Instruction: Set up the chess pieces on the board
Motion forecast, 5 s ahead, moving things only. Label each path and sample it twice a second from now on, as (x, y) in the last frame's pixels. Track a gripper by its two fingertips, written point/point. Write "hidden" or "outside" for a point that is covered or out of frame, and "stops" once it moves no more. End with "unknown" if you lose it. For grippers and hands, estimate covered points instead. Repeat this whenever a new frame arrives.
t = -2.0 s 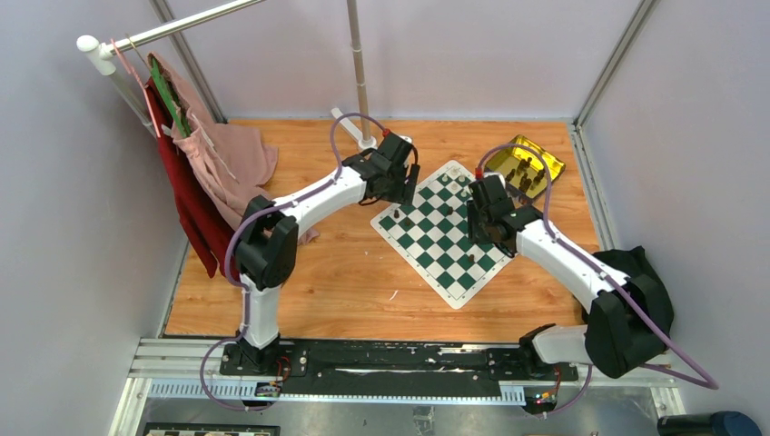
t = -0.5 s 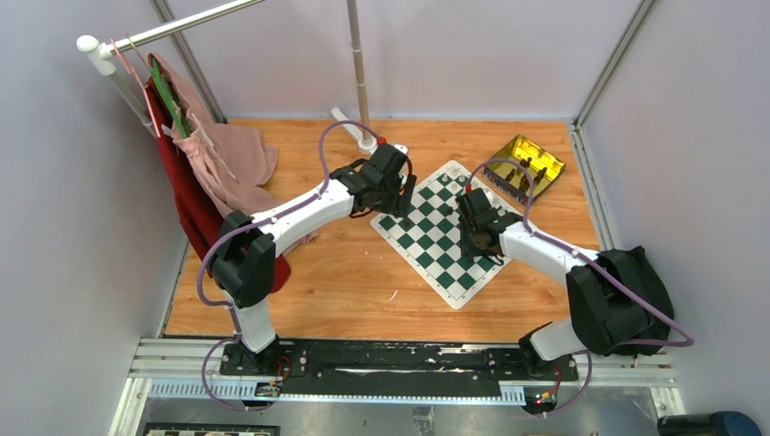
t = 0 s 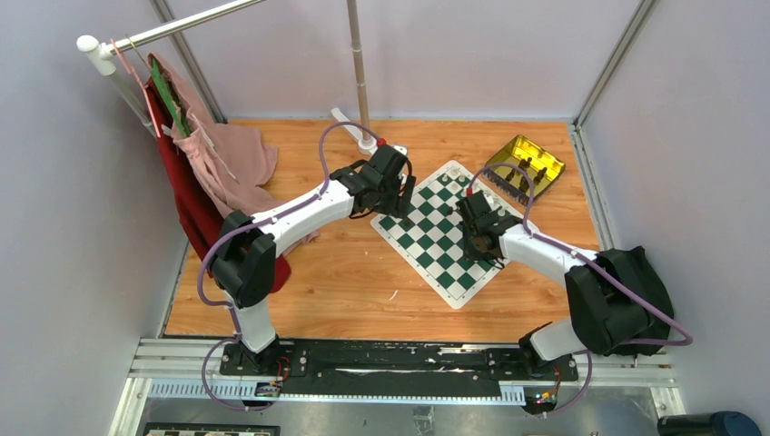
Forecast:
robot's left gripper: (376, 204)/(404, 211) (376, 204)/(404, 212) (377, 205)/(405, 213) (379, 206)/(406, 213) (380, 206)/(408, 214) (380, 206)/(408, 215) (393, 195)/(421, 204) (426, 198)/(449, 208) (435, 205)/(453, 213) (442, 203)/(458, 210) (446, 202)/(459, 208)
robot's right gripper: (470, 256)/(474, 256) (470, 255)/(473, 255) (463, 257)/(466, 257) (456, 263)/(459, 262) (457, 268)/(460, 267) (453, 269)/(463, 268) (451, 248)/(465, 246) (483, 229)/(497, 230) (489, 227)/(502, 229) stops

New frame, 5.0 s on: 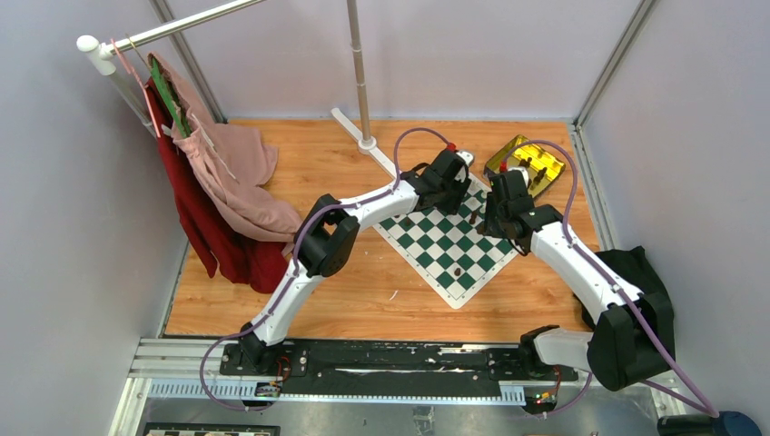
robot's left gripper: (446, 202)/(459, 208) (450, 206)/(458, 211) (449, 210)/(456, 213) (449, 209)/(455, 212) (450, 207)/(455, 210) (451, 207)/(454, 209) (437, 214)/(440, 215) (422, 221)/(426, 223) (416, 228)/(420, 229) stops

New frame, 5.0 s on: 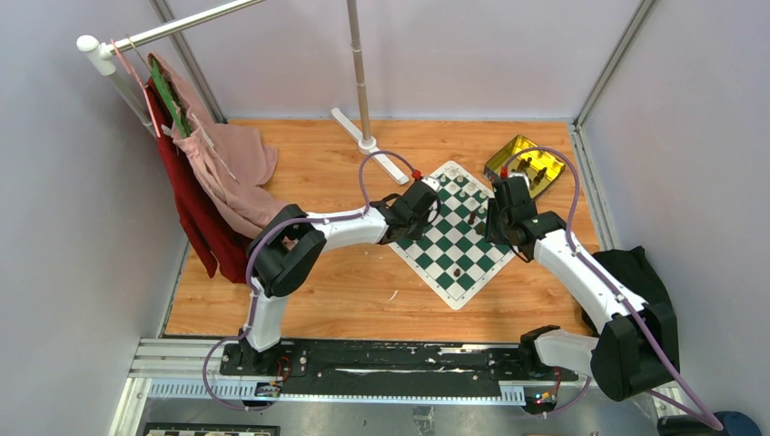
tall dark brown chess piece: (473, 218) (473, 218) (473, 218) (473, 218) (473, 218) (473, 218) (473, 218) (473, 218) (473, 218) (470, 218) (454, 223)
robot's left gripper: (415, 228)/(419, 230) (411, 228)/(421, 232) (408, 227)/(418, 232) (409, 207)/(433, 217) (387, 208)/(417, 220) (385, 209)/(416, 221) (383, 207)/(414, 219) (383, 205)/(413, 218) (383, 205)/(413, 218) (379, 204)/(410, 218) (362, 203)/(398, 216)
robot's right gripper: (490, 234)/(502, 235) (490, 235)/(502, 236) (490, 235)/(502, 236) (483, 221)/(500, 222) (473, 213)/(491, 212) (471, 211)/(487, 209) (467, 210)/(480, 209) (468, 215)/(477, 214) (470, 215)/(475, 214) (468, 213)/(473, 213) (447, 221)/(452, 220)

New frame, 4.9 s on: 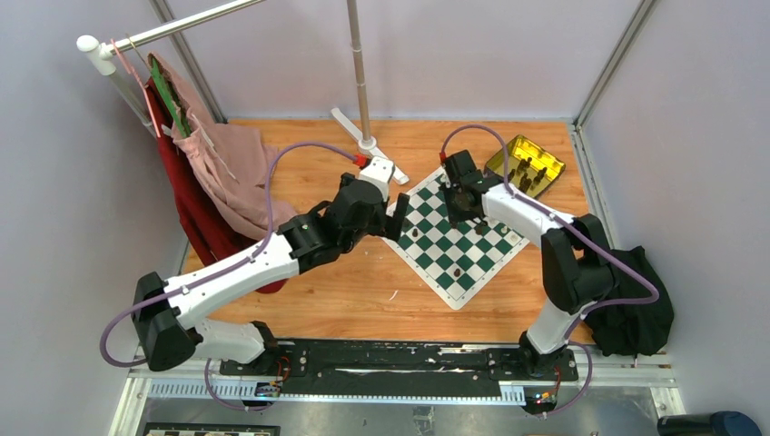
tall dark brown chess piece: (454, 223) hidden hidden hidden (425, 256) stops
robot's left gripper: (366, 202)/(402, 215) (348, 207)/(386, 219) (338, 211)/(376, 221) (336, 212)/(374, 223) (336, 213)/(374, 224) (336, 213)/(373, 224) (336, 213)/(373, 224) (336, 213)/(374, 224) (338, 213)/(376, 223) (340, 213)/(378, 223) (345, 210)/(383, 219)
robot's right gripper: (452, 219)/(457, 218) (431, 231)/(436, 229) (422, 240)/(427, 238) (420, 251)/(425, 249) (421, 255)/(425, 253) (420, 255)/(426, 253) (419, 257)/(428, 254) (419, 254)/(430, 249) (415, 239)/(430, 233) (457, 210)/(478, 208) (482, 218)/(501, 219)

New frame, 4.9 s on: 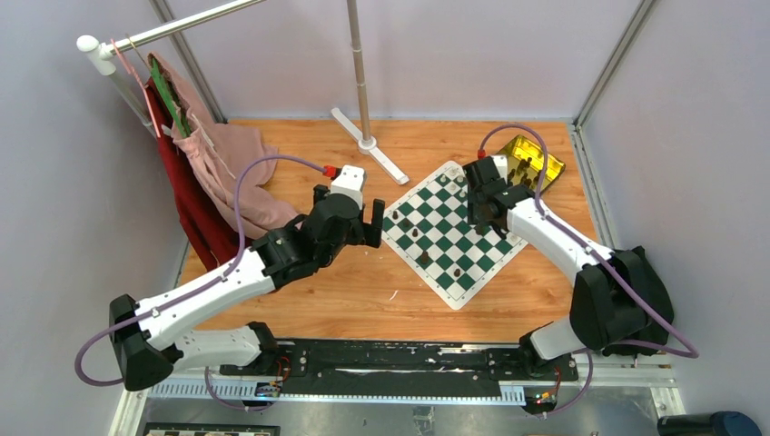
robot's left gripper: (344, 210)/(381, 220) (346, 209)/(384, 219) (347, 209)/(385, 220) (349, 208)/(387, 219) (349, 208)/(387, 219) (349, 208)/(387, 219) (345, 208)/(383, 219) (337, 213)/(376, 223) (331, 216)/(370, 225) stops
robot's right gripper: (480, 218)/(499, 218) (478, 219)/(495, 220) (475, 221)/(490, 222) (475, 223)/(487, 224) (478, 226)/(484, 227) (479, 226)/(483, 227) (480, 222)/(484, 222) (455, 228)/(459, 228) (439, 245)/(443, 244) (437, 255)/(441, 254) (438, 263)/(442, 262)

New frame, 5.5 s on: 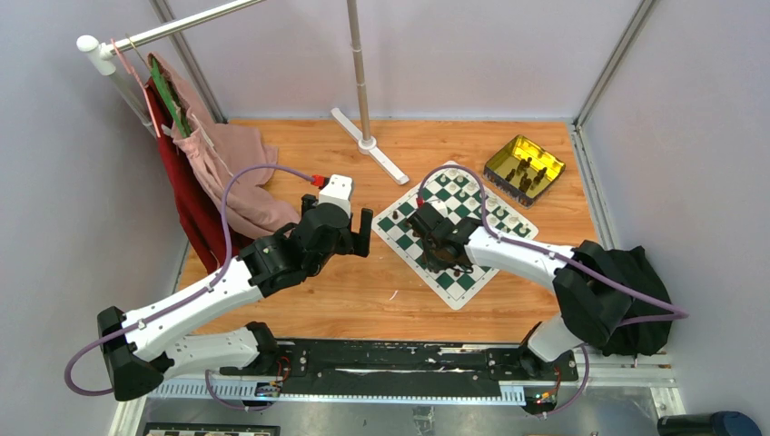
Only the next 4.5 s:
robot's left gripper: (331, 221)/(369, 230) (332, 221)/(370, 231) (332, 221)/(370, 231) (332, 221)/(370, 231) (332, 221)/(370, 230) (335, 221)/(373, 230) (336, 222)/(373, 231) (336, 223)/(374, 230) (342, 221)/(379, 230) (349, 217)/(386, 228)
robot's right gripper: (435, 265)/(438, 264) (432, 267)/(436, 265) (430, 267)/(437, 265) (427, 258)/(438, 254) (430, 247)/(442, 243) (437, 252)/(449, 248) (440, 255)/(452, 251) (443, 253)/(454, 250) (466, 216)/(478, 216) (494, 170)/(505, 172)

